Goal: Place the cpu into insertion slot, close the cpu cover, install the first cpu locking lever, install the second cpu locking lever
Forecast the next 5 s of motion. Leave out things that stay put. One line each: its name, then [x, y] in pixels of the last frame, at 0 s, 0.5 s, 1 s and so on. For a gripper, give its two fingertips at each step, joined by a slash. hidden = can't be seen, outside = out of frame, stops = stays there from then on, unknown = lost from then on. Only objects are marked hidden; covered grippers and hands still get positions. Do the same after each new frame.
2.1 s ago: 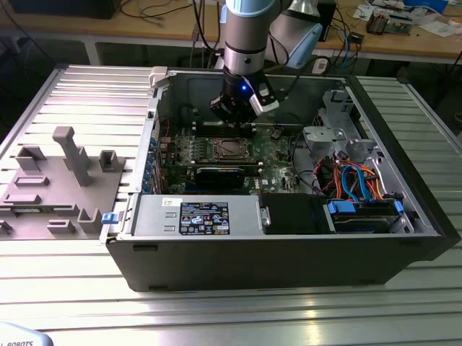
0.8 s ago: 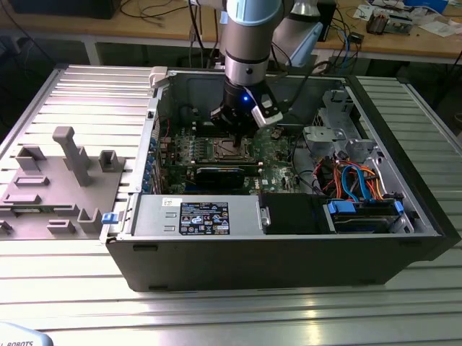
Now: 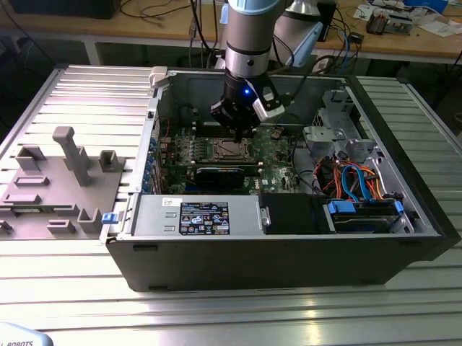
metal CPU locking lever: [240, 156] [240, 156] [240, 156] [240, 156] [240, 156] [238, 156] [236, 157] [233, 157] [230, 158] stops
gripper: [238, 140]/[237, 140] [238, 142]/[238, 142] [239, 146]/[238, 147] [239, 149]/[239, 149] [239, 153]/[239, 153] [234, 152]/[233, 152] [228, 154]/[228, 154] [220, 154]/[219, 154] [216, 155]/[216, 155] stops

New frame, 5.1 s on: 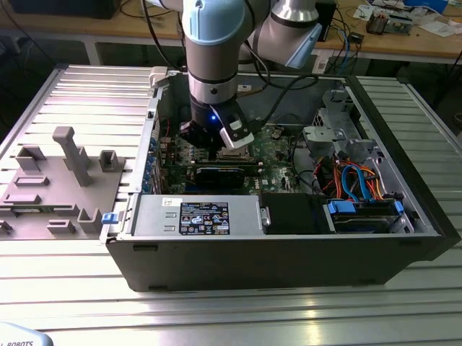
gripper: [214, 157]/[213, 157] [213, 158]/[212, 158] [212, 160]/[212, 160] [212, 160]/[212, 160] [212, 159]/[212, 159] [212, 158]/[212, 158] [212, 158]/[212, 158] [212, 157]/[211, 157] [214, 157]/[214, 157] [222, 158]/[221, 158] [230, 152]/[229, 152]

